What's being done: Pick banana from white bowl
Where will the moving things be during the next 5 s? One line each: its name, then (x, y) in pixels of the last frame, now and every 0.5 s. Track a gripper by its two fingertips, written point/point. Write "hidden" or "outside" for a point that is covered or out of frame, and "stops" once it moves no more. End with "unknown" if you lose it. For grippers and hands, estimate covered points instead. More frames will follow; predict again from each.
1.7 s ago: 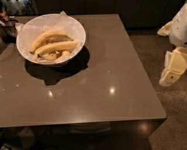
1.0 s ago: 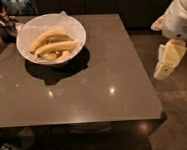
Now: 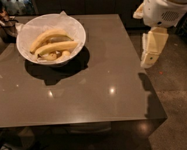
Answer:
robot gripper: (144, 66)/(134, 16) (131, 58)/(122, 12) (121, 53)/(112, 9) (113, 49)/(102, 7) (104, 45)/(92, 5) (92, 43)/(80, 13) (84, 42)/(71, 17) (77, 42)/(63, 20) (70, 41)/(58, 25) (67, 42)/(56, 27) (65, 43)/(55, 30)

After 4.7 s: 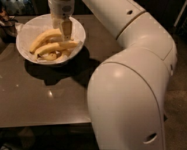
robot gripper: (66, 42)/(56, 28) (65, 44)/(55, 31) (64, 46)/(54, 34) (63, 48)/(54, 38) (62, 50)/(54, 40) (62, 51)/(55, 41) (62, 53)/(55, 42) (61, 53)/(56, 44) (60, 51)/(56, 44) (60, 50)/(56, 44) (58, 48)/(54, 41)

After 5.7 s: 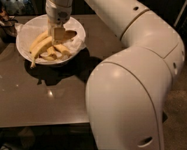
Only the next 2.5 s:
yellow banana: (51, 43) (47, 38) (43, 36) (40, 36) (39, 40) (38, 45)
robot gripper: (57, 44)/(52, 37) (51, 41)/(46, 33) (47, 38)/(42, 30) (45, 38)/(39, 30) (44, 42)/(39, 34) (44, 46)/(38, 38)

